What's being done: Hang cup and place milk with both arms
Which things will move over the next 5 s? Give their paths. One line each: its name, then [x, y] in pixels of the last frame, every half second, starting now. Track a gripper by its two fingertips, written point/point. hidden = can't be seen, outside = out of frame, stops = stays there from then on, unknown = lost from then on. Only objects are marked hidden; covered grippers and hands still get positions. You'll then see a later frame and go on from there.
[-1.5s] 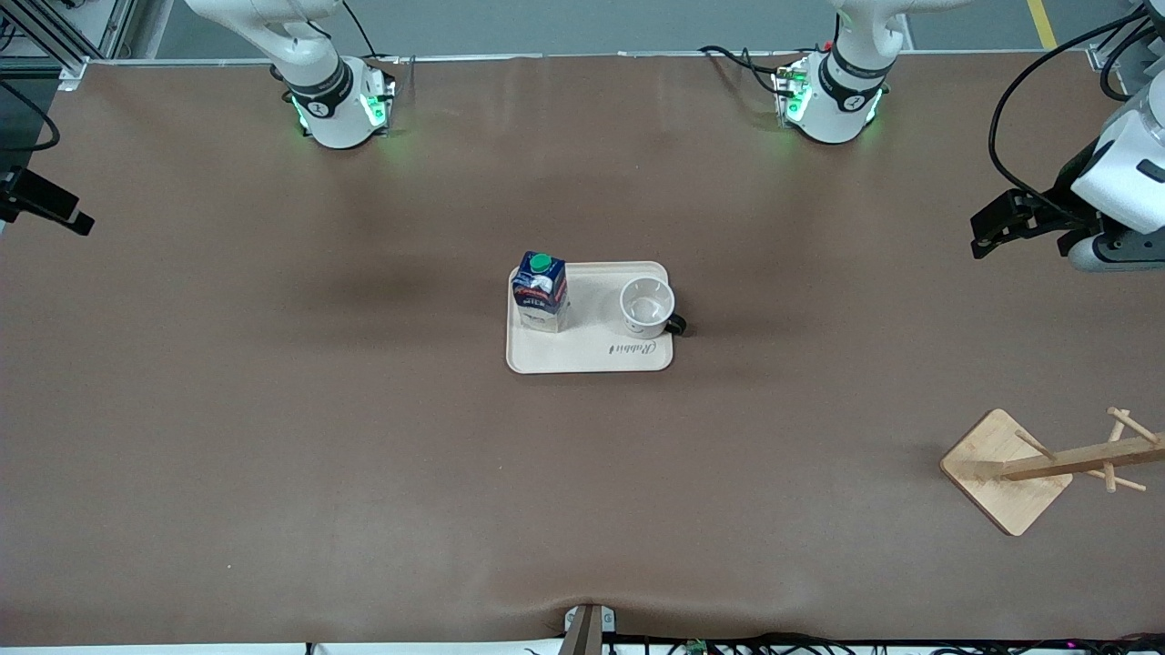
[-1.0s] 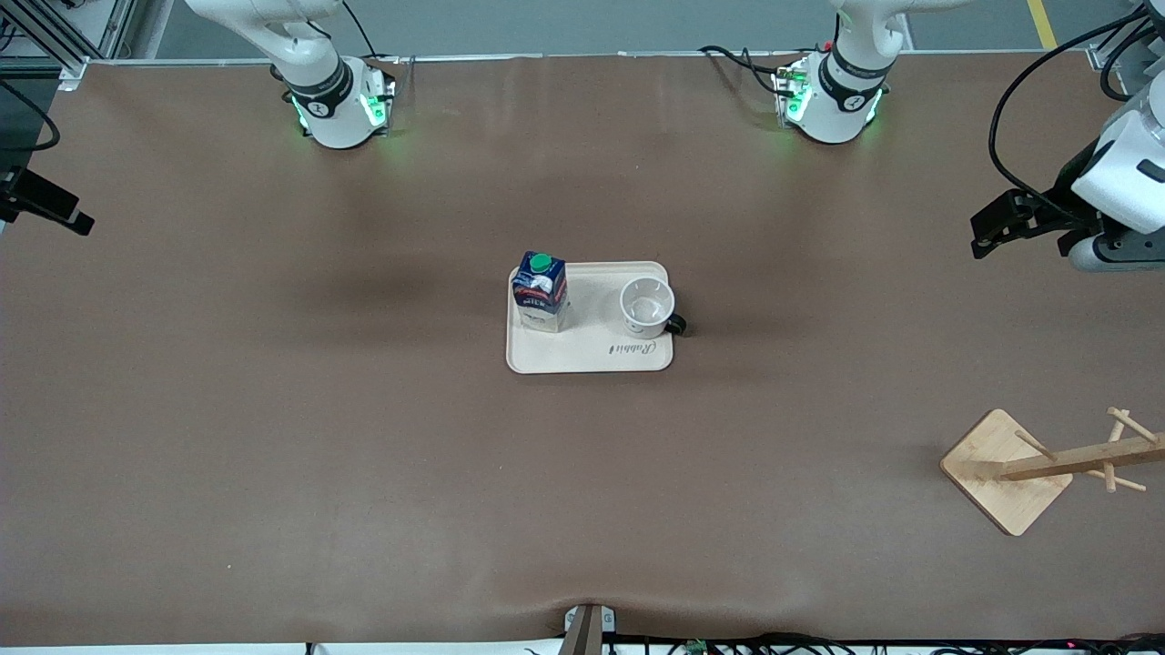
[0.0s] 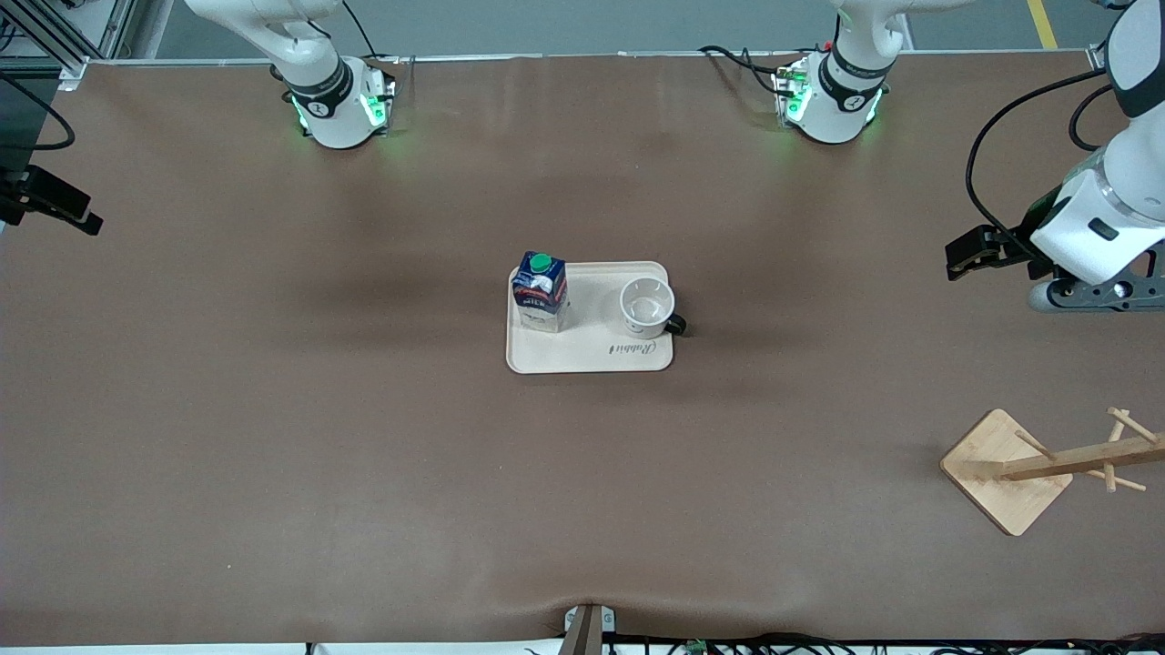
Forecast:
white smiley mug: [648, 307] [648, 307] [648, 307] [648, 307] [648, 307] [648, 308] [646, 311] [637, 317] [629, 324] [646, 342] [704, 361]
robot's left gripper: [952, 273]/[1026, 272] [855, 277]/[923, 267] [750, 305]/[809, 286] [686, 312]/[732, 283] [654, 312]/[690, 278] [650, 307]/[675, 278] [644, 300]/[658, 282] [647, 296]/[649, 293] [639, 303]/[641, 301] [657, 321]/[659, 319] [724, 344]/[727, 342]
robot's right gripper: [20, 215]/[93, 225] [18, 215]/[91, 225] [16, 217]/[89, 227] [11, 223]/[87, 230] [9, 224]/[85, 229] [10, 224]/[87, 229] [10, 224]/[87, 229] [10, 224]/[87, 229] [11, 224]/[87, 230] [22, 230]/[98, 235] [61, 246]/[135, 247]

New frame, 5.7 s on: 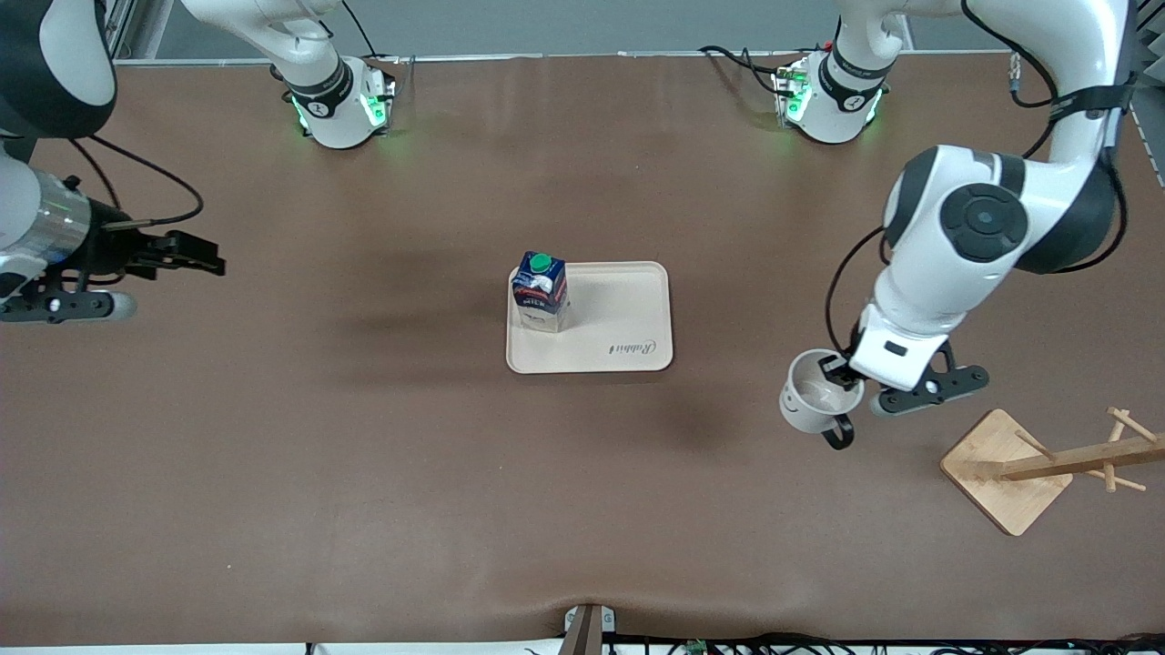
white smiley mug: [819, 395] [885, 377] [946, 359] [990, 349] [1024, 349] [1048, 357] [1066, 364] [1074, 364] [1083, 365] [1089, 371] [1087, 382]
blue and white milk carton: [539, 291] [539, 291] [539, 291] [539, 291] [539, 291] [536, 295] [521, 302] [418, 314] [314, 326] [242, 326] [247, 313]
robot's left gripper: [847, 383]/[851, 382] [930, 382]/[935, 382] [987, 362]/[991, 363] [1026, 352]/[1031, 353] [1056, 350]/[1060, 351] [1077, 357]/[1081, 358] [1096, 365]/[1100, 366] [1108, 363]/[1112, 364] [1117, 368]/[1121, 369] [1120, 373]/[1125, 373] [1122, 381]/[1126, 382]
robot's right gripper: [159, 269]/[222, 265] [348, 243]/[409, 249] [469, 261]/[523, 277] [503, 259]/[554, 277] [517, 263]/[565, 283] [526, 270]/[557, 284] [512, 267]/[538, 284] [423, 281]/[453, 295] [267, 301]/[300, 314] [179, 301]/[208, 312] [214, 289]/[239, 299]

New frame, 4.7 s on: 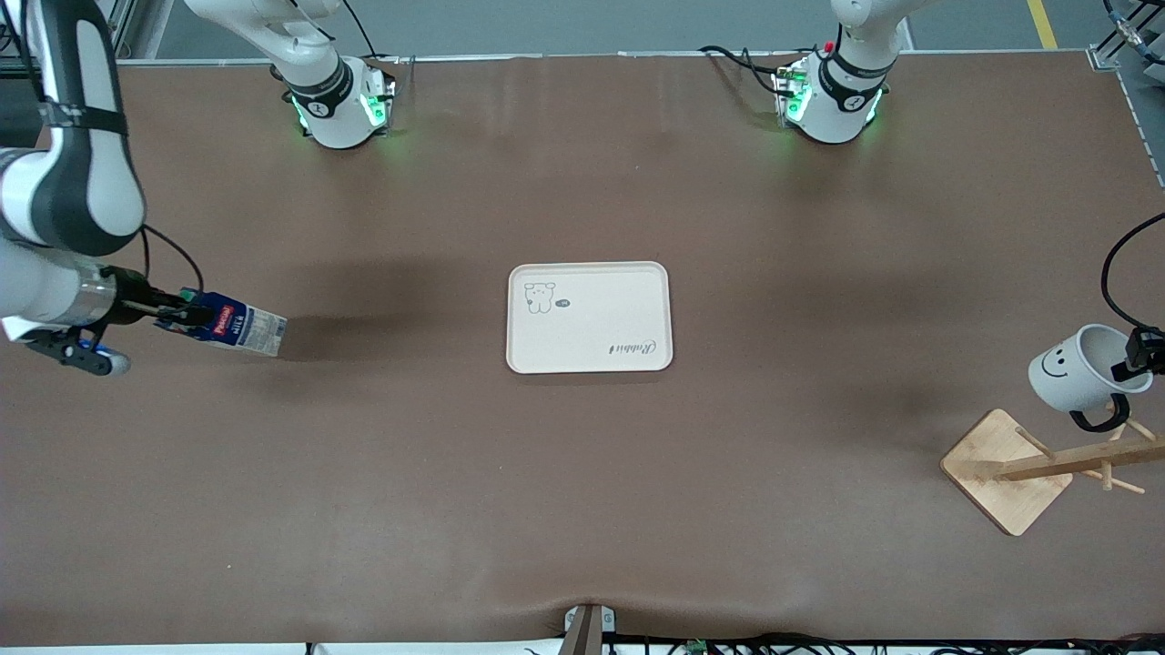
white smiley mug: [1087, 373] [1087, 389] [1088, 413] [1087, 435] [1088, 430] [1088, 434] [1091, 428] [1095, 416] [1092, 422] [1089, 433] [1089, 433]
blue and white milk carton: [229, 324] [262, 304] stops
robot's left gripper: [1117, 375]/[1121, 376] [1121, 384]/[1132, 386] [1105, 382]/[1163, 393] [1073, 364]/[1140, 372] [1014, 338]/[1087, 338] [999, 325]/[1076, 326] [1006, 320]/[1085, 321] [1006, 276]/[1089, 279] [990, 243]/[1072, 245] [987, 228]/[1066, 231] [983, 230]/[1062, 233]
robot's right gripper: [180, 302]/[207, 312] [220, 280]/[245, 289] [209, 276]/[245, 289] [131, 270]/[186, 285] [94, 285]/[157, 296] [90, 254]/[159, 261] [62, 227]/[136, 232] [28, 209]/[107, 209] [21, 199]/[97, 199] [16, 199]/[93, 199] [2, 198]/[80, 199]

